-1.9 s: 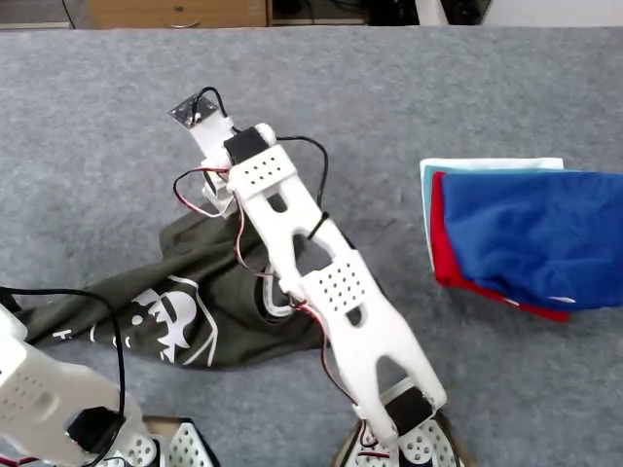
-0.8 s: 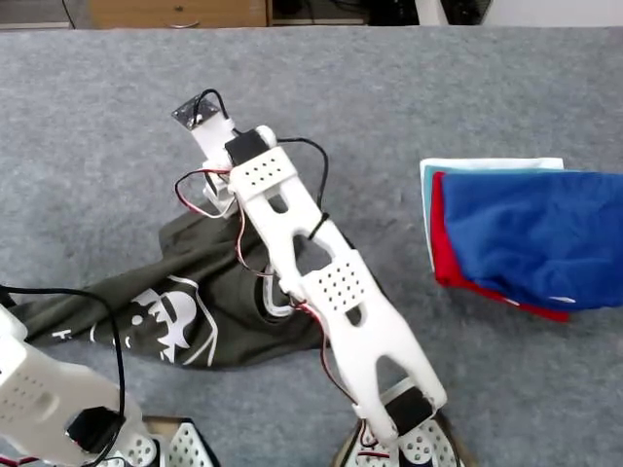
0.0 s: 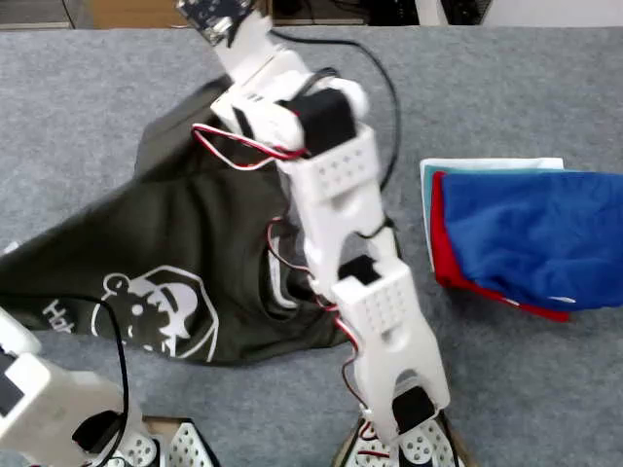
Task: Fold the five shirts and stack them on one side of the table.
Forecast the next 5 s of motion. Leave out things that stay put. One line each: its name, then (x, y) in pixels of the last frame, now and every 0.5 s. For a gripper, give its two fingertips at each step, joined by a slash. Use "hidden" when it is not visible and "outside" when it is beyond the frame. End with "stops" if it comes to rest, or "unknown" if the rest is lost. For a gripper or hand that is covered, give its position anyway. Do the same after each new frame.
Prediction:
dark olive printed T-shirt: (197, 251) (199, 204) (243, 233) (247, 242) (251, 250) (255, 259) stops
left gripper: outside outside outside outside outside (113, 289)/(150, 283) (109, 286)/(144, 279) (105, 284)/(137, 274) (105, 285)/(136, 275) (114, 289)/(144, 278) (124, 287)/(147, 278)
right gripper: (232, 86)/(239, 81) (240, 27)/(252, 22) (263, 54)/(274, 49) (283, 82)/(293, 78) (303, 111)/(312, 107) (323, 139)/(331, 136) stops

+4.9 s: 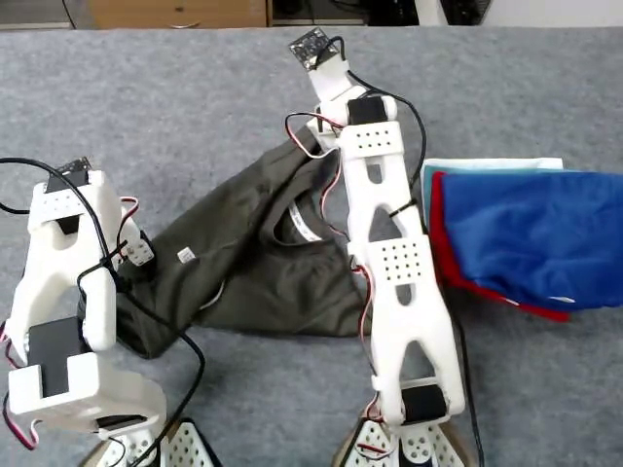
dark olive printed T-shirt: (255, 259) (255, 259) (255, 259) (255, 259) (254, 259) (252, 258) (249, 256) (231, 247) (202, 210) (241, 154) (278, 179)
left gripper: (124, 287)/(150, 277) (124, 287)/(136, 281) (121, 282)/(153, 271) (117, 280)/(151, 269) (126, 284)/(148, 276) (133, 286)/(143, 281) (118, 270)/(126, 266) (87, 229)/(94, 224) (19, 176)/(25, 168) outside outside
right gripper: (322, 139)/(330, 136) (322, 139)/(330, 136) (322, 139)/(330, 136) (322, 139)/(330, 136) (322, 139)/(330, 136) (322, 139)/(330, 136) (322, 139)/(330, 136) (323, 128)/(331, 125) (337, 49)/(347, 45) outside outside

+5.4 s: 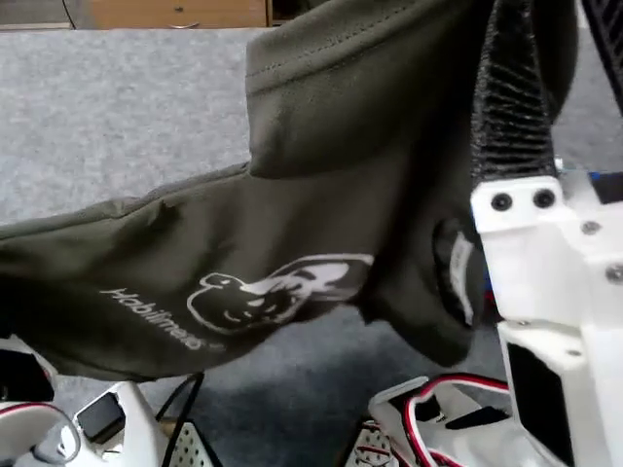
dark olive printed T-shirt: (307, 199) (297, 199) (277, 229) (217, 190) (182, 167) (190, 181) (206, 210) (216, 230) (216, 235) stops
left gripper: outside outside outside outside (5, 129)/(11, 123) (24, 153)/(30, 146) (52, 202)/(58, 195) (70, 249)/(76, 244) (70, 262)/(77, 256) (78, 279)/(85, 274) (87, 297)/(93, 292)
right gripper: outside outside (459, 0)/(490, 0) outside outside outside (302, 66)/(311, 63) (321, 120)/(329, 116) (339, 181)/(347, 177) (347, 205)/(355, 201) (355, 230)/(363, 226)

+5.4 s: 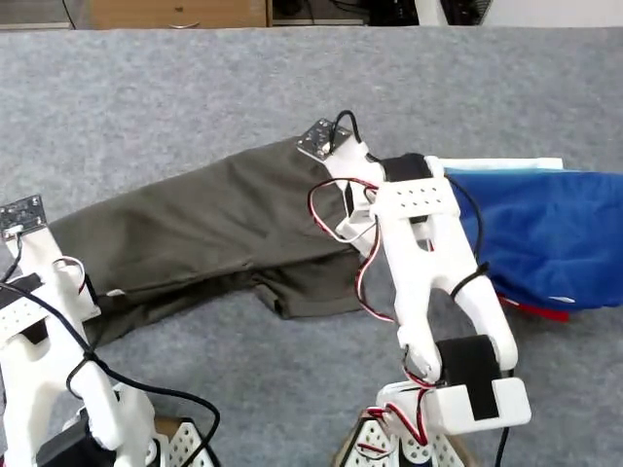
left gripper: (93, 310)/(100, 306) (95, 312)/(102, 307) (98, 317)/(105, 312) (83, 334)/(112, 316) (12, 287)/(41, 269) (29, 293)/(57, 270) (15, 296)/(44, 274) (8, 295)/(35, 272) (3, 298)/(29, 276) (6, 306)/(33, 285) (2, 304)/(22, 283)
right gripper: (361, 249)/(369, 245) (364, 256)/(372, 252) (357, 268)/(366, 264) (359, 273)/(384, 262) (298, 236)/(323, 225) (272, 241)/(295, 230) (276, 255)/(299, 243) (288, 303)/(311, 291) (304, 290)/(328, 278) (298, 275)/(319, 261) (301, 280)/(322, 268)

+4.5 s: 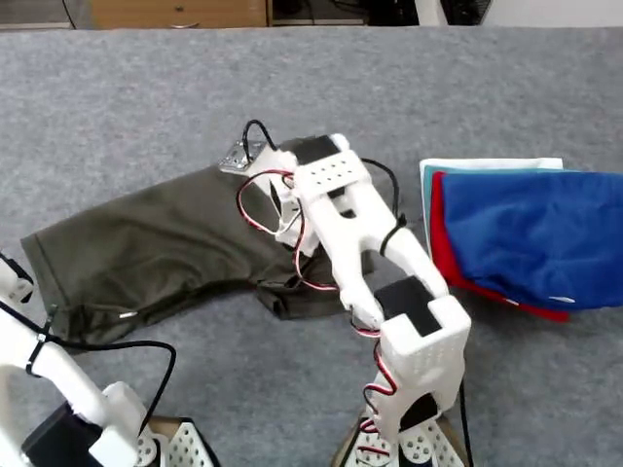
left gripper: (6, 306)/(33, 285) (2, 304)/(22, 283) (0, 303)/(15, 282) (0, 303)/(15, 282) outside outside outside outside (20, 243)/(45, 220) (43, 244)/(56, 231) (42, 243)/(54, 231)
right gripper: (298, 275)/(319, 261) (301, 280)/(322, 268) (312, 309)/(334, 299) (315, 301)/(337, 289) (291, 323)/(311, 310) (328, 307)/(350, 296) (354, 290)/(377, 279) (361, 261)/(385, 251) (321, 180)/(344, 170) (286, 160)/(307, 150) (315, 154)/(333, 147)

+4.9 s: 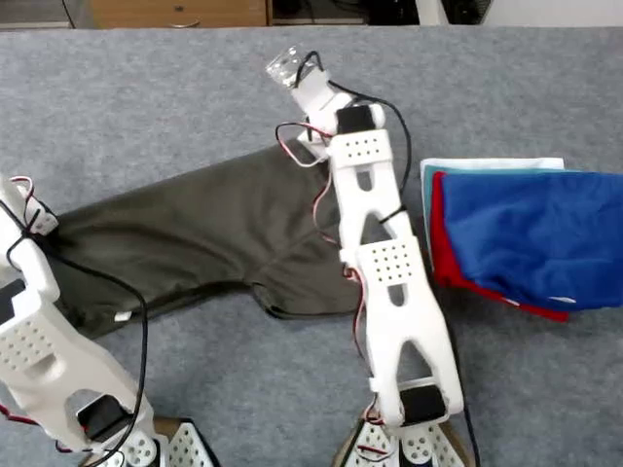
left gripper: (48, 244)/(57, 234) (35, 251)/(56, 233) (73, 308)/(103, 288) (57, 321)/(83, 302) (45, 287)/(67, 268) (32, 253)/(52, 233) (45, 245)/(56, 234) (3, 224)/(18, 208) outside outside (49, 295)/(70, 274)
right gripper: (317, 160)/(335, 153) (308, 139)/(327, 132) (316, 153)/(335, 146) (328, 192)/(346, 185) (326, 175)/(345, 168) (325, 158)/(345, 151) (333, 180)/(350, 175) (332, 147)/(351, 142) (361, 187)/(386, 181) (345, 253)/(366, 241) (329, 320)/(346, 302)

